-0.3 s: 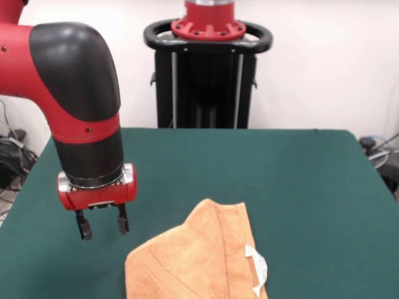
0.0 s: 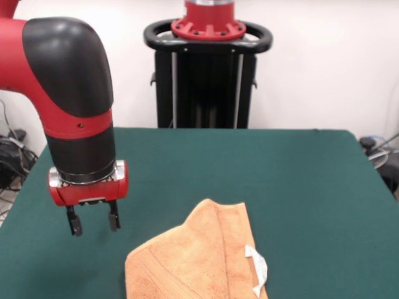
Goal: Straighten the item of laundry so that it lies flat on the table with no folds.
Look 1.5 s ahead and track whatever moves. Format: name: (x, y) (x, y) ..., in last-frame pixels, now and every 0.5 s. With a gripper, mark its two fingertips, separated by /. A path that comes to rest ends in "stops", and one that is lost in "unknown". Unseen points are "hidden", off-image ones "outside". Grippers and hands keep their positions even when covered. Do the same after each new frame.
gripper: (118, 229)/(92, 234) (109, 230)/(83, 234) (124, 235)/(98, 240) (180, 255)/(155, 261)

